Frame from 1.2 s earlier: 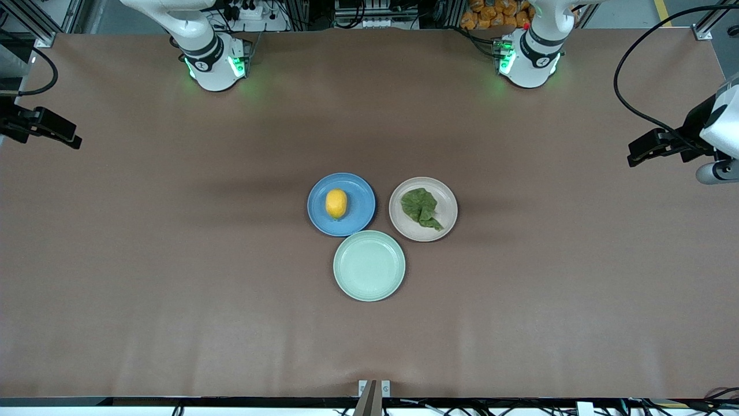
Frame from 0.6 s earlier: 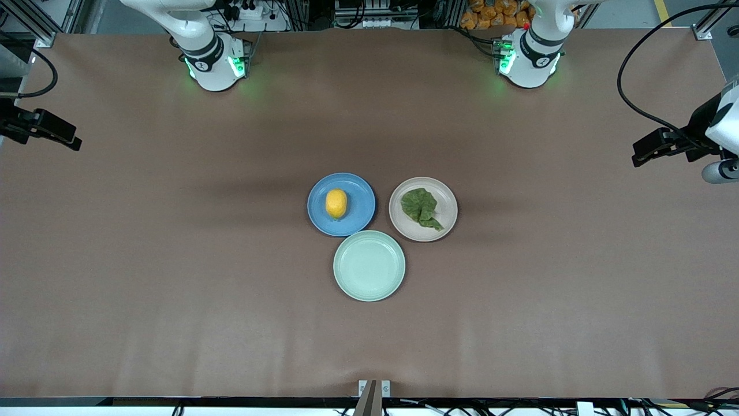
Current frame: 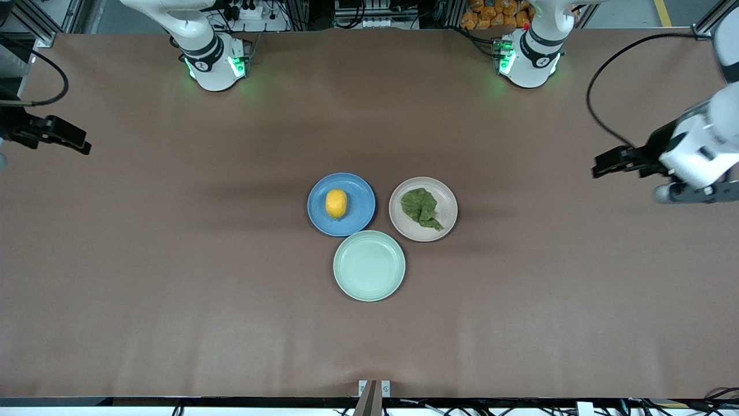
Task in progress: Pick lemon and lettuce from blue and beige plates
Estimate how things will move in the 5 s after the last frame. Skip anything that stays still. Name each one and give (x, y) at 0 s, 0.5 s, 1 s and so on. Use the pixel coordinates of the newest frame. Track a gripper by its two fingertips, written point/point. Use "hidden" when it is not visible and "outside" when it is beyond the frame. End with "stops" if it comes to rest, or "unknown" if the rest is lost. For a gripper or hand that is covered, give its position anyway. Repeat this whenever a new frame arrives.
yellow lemon: (336, 203) (336, 203) (336, 203) (336, 203) (336, 203) (336, 203) (336, 203) (337, 204) (338, 204) (328, 210) (303, 221)
green lettuce leaf: (421, 208) (421, 208) (421, 208) (421, 208) (421, 208) (421, 208) (421, 208) (421, 208) (421, 209) (439, 215) (481, 227)
robot's left gripper: (596, 174)/(638, 173) (530, 191)/(568, 186) (474, 207)/(508, 196) (455, 211)/(486, 199) (438, 211)/(466, 196) (430, 214)/(457, 198) (420, 214)/(445, 198) (414, 219)/(436, 203) (418, 216)/(428, 209) (423, 221)/(423, 220) (469, 229)/(469, 228)
robot's right gripper: (41, 145)/(88, 150) (85, 160)/(130, 161) (157, 184)/(199, 179) (220, 206)/(256, 201) (276, 212)/(310, 209) (304, 211)/(335, 208) (314, 209)/(344, 208) (324, 203)/(353, 202) (329, 202)/(355, 202) (331, 204)/(349, 204) (313, 211)/(332, 212)

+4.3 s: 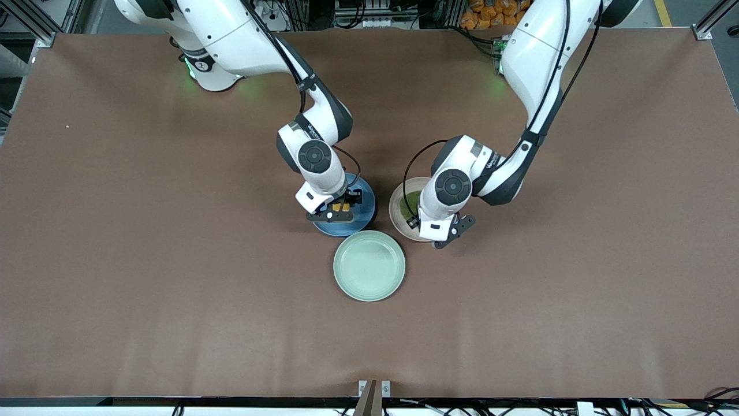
yellow lemon: (338, 205) (314, 216) (290, 227) (249, 234) (207, 241) (182, 244) (186, 241) stops
green lettuce leaf: (420, 209) (463, 222) (505, 234) (516, 237) (525, 240) (531, 242) stops
robot's left gripper: (421, 216)/(422, 216) (439, 225)/(440, 225) (511, 234)/(511, 233) (560, 239)/(560, 239) (542, 244)/(553, 237) (559, 256)/(590, 241) (584, 235)/(620, 220) (592, 215)/(631, 200) (600, 193)/(644, 182) (601, 188)/(646, 180) (610, 180)/(657, 173)
robot's right gripper: (332, 204)/(350, 204) (325, 205)/(344, 206) (282, 221)/(302, 221) (226, 236)/(246, 234) (185, 243)/(206, 239) (175, 240)/(195, 236) (180, 238)/(199, 235) (182, 240)/(202, 236) (169, 242)/(200, 236) (151, 235)/(185, 230) (125, 210)/(162, 204)

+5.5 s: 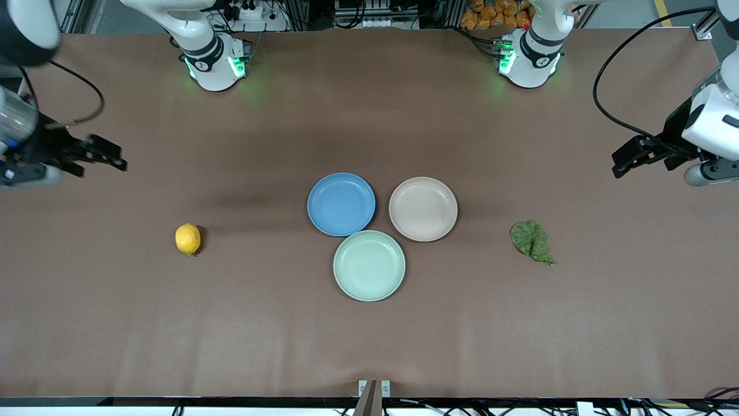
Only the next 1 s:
robot's left gripper: (617, 174)/(664, 167) (625, 162)/(674, 157) (625, 155)/(674, 154)
robot's right gripper: (85, 173)/(124, 167) (36, 136)/(82, 132) (26, 125)/(75, 120)

